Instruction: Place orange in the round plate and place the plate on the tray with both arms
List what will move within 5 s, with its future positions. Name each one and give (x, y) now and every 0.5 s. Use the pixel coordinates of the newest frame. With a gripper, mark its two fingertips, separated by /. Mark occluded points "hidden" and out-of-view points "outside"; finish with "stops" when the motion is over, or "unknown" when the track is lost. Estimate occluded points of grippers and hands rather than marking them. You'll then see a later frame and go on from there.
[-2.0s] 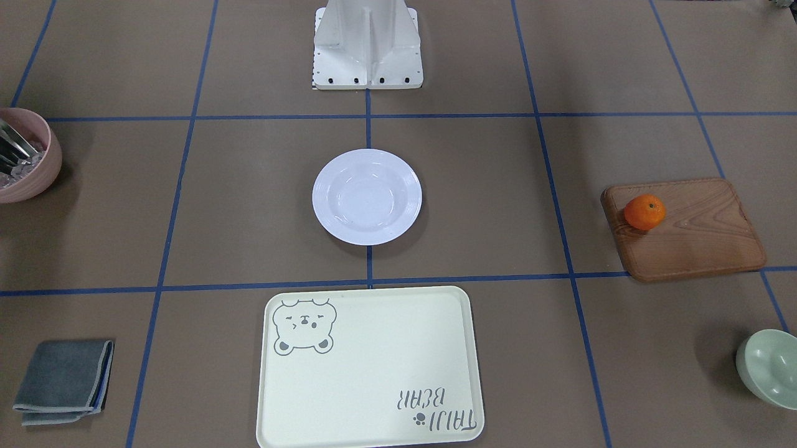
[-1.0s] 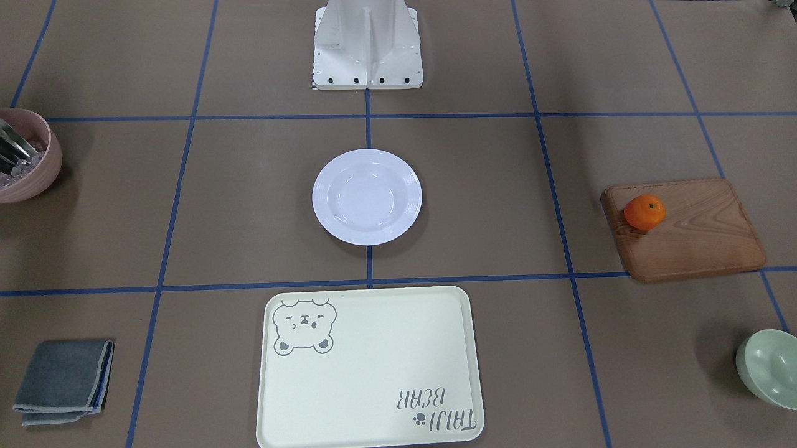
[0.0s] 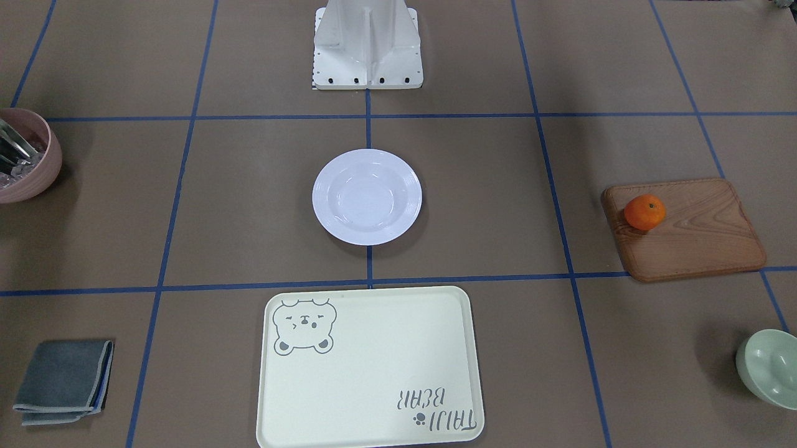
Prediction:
orange: (644, 212) (644, 212) (644, 212) (644, 212) (644, 212) (644, 212) (588, 211) (525, 211) (454, 205) (391, 199) (376, 196)
robot's left gripper: outside outside/(791, 166) (735, 196)/(691, 190) (682, 204)/(639, 200) (672, 212)/(629, 208) (660, 219)/(620, 214) (640, 218)/(608, 213) (560, 220)/(525, 220) (455, 205)/(421, 209) (406, 199)/(373, 205) (388, 197)/(356, 203)
robot's right gripper: outside outside (50, 214)/outside (69, 214)/(17, 220) (71, 213)/(20, 219) (72, 213)/(21, 219) (75, 213)/(23, 219) (91, 210)/(44, 217) (110, 214)/(71, 214) (129, 212)/(91, 213) (133, 211)/(95, 212)

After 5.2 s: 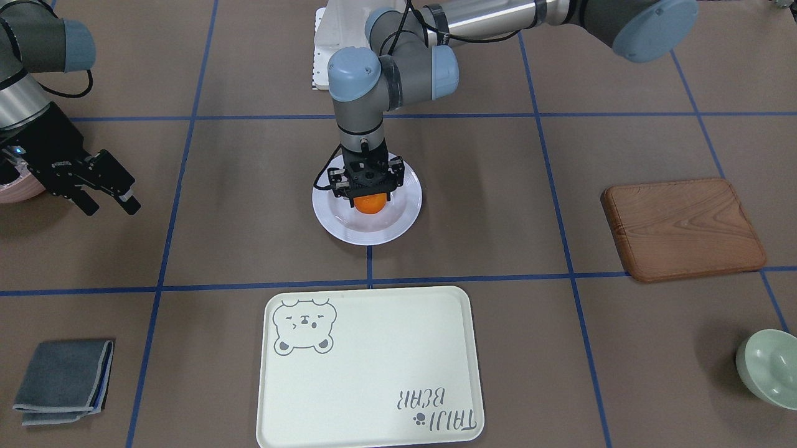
robot's left gripper: (388, 200)/(355, 205) (388, 195)/(346, 200) (458, 194)/(412, 194) (588, 216)/(536, 211) (759, 216)/(701, 205) outside outside stops
robot's right gripper: (135, 211)/(97, 212) (139, 209)/(101, 211) (157, 202)/(126, 205) (212, 190)/(188, 194) (246, 165)/(225, 171) (276, 147)/(257, 153) (311, 133)/(295, 139) (337, 143)/(324, 145) (349, 162)/(335, 162) (353, 178)/(340, 178) (349, 184)/(346, 183)

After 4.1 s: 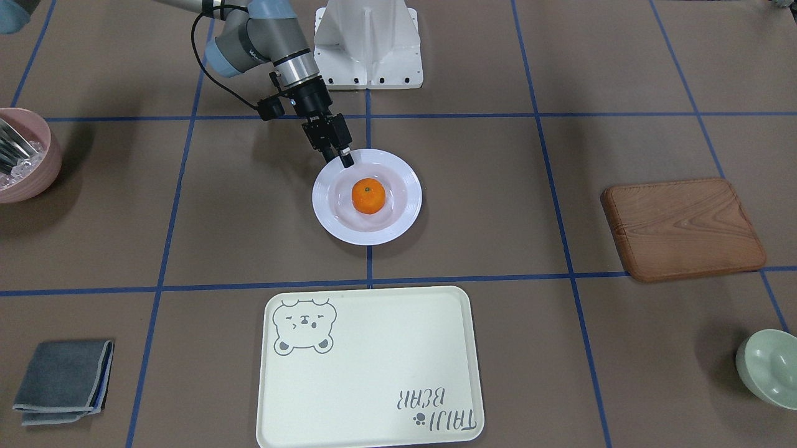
orange: (369, 195) (372, 201) (376, 207) (379, 212) (379, 250) (378, 293) (375, 355) (375, 392) stops
white round plate: (367, 197) (370, 201) (373, 205) (376, 210) (377, 243) (377, 280) (377, 340) (378, 377) stops
robot's right gripper: (350, 167)/(335, 167) (352, 181)/(342, 181) (349, 184)/(346, 183) (349, 183)/(348, 183) (349, 191)/(349, 191) (352, 257)/(351, 257) (357, 318)/(356, 317) (361, 334)/(360, 332) (380, 296)/(357, 286) (375, 265)/(334, 257) (299, 256)/(248, 252)

